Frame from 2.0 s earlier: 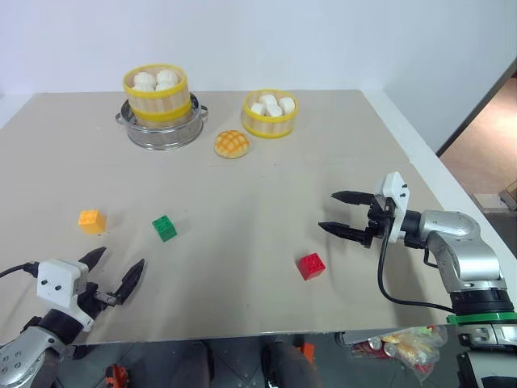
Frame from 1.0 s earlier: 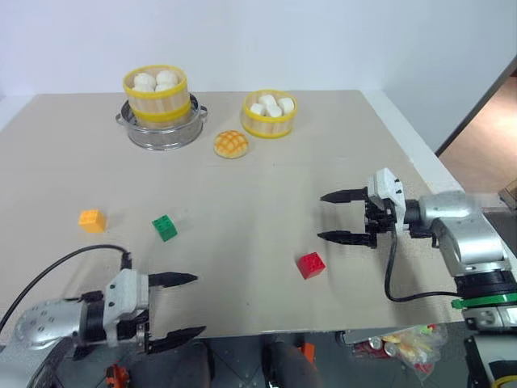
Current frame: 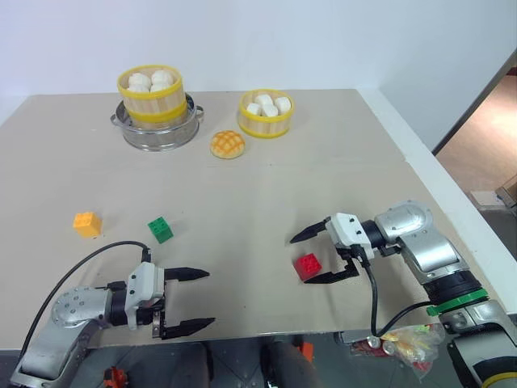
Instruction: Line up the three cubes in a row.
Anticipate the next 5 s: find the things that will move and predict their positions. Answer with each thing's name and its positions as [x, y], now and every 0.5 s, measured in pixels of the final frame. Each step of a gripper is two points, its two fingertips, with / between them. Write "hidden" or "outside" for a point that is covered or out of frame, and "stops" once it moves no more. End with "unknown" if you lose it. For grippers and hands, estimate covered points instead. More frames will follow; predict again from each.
red cube: [308, 266] [305, 261] [262, 229] stops
green cube: [161, 230] [161, 230] [161, 230] [159, 230] hidden hidden [158, 230] [157, 229] [155, 230] [149, 229] [149, 228]
left gripper: [210, 274]/[216, 318] [204, 276]/[212, 320] [204, 247]/[216, 284] [211, 235]/[226, 272] [200, 224]/[219, 255] [166, 208]/[194, 227] [119, 194]/[159, 196] [126, 220]/[167, 219] [135, 221]/[175, 224] [128, 223]/[164, 225] [132, 223]/[163, 224]
right gripper: [290, 242]/[303, 282] [293, 252]/[301, 272] [253, 221]/[252, 237] [252, 221]/[251, 239] [254, 217]/[253, 241] [257, 208]/[258, 240] [259, 198]/[263, 238] [263, 197]/[267, 236] stops

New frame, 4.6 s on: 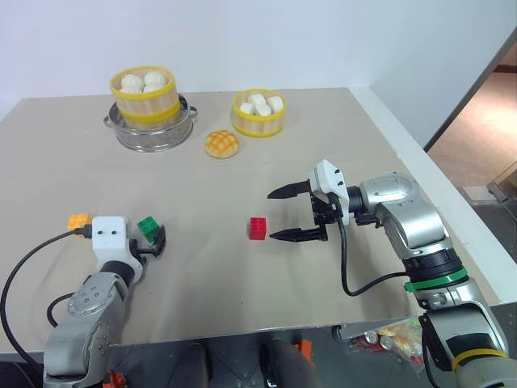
green cube: [149, 229] [149, 228] [149, 226] [180, 221] [204, 216] [207, 224] [214, 227] stops
left gripper: [128, 223]/[163, 225] [132, 223]/[163, 224] [137, 223]/[163, 224] [170, 215]/[193, 222] [195, 209]/[217, 219] [198, 218]/[220, 226] [205, 220]/[227, 230] [203, 218]/[228, 233] [173, 206]/[202, 225] [105, 193]/[139, 204] [57, 204]/[95, 200]
right gripper: [267, 196]/[269, 235] [267, 197]/[269, 236] [268, 198]/[270, 237] [270, 199]/[271, 238] [271, 198]/[272, 237] [267, 188]/[266, 226] [269, 188]/[267, 226] [270, 191]/[269, 230] [269, 187]/[267, 226] [263, 182]/[262, 222] [259, 182]/[259, 222]

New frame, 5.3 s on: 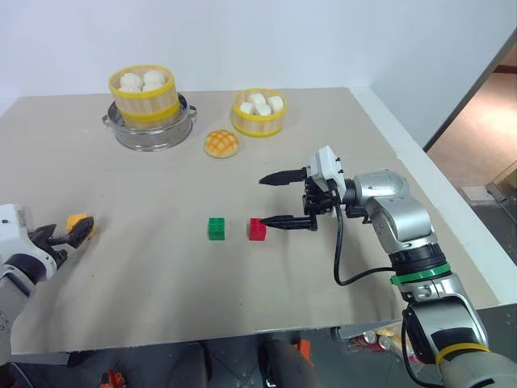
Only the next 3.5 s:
yellow cube: [81, 226] [78, 226] [98, 224] [159, 226] [174, 232] stops
left gripper: [57, 224]/[92, 217] [68, 226]/[103, 221] [88, 226]/[115, 223] [153, 222]/[171, 235] [171, 226]/[184, 243] [174, 220]/[184, 242] [180, 210]/[185, 239] [178, 189]/[184, 219]
right gripper: [258, 182]/[258, 221] [263, 177]/[263, 216] [265, 176]/[265, 216] [268, 177]/[268, 216] [275, 182]/[274, 222] stops

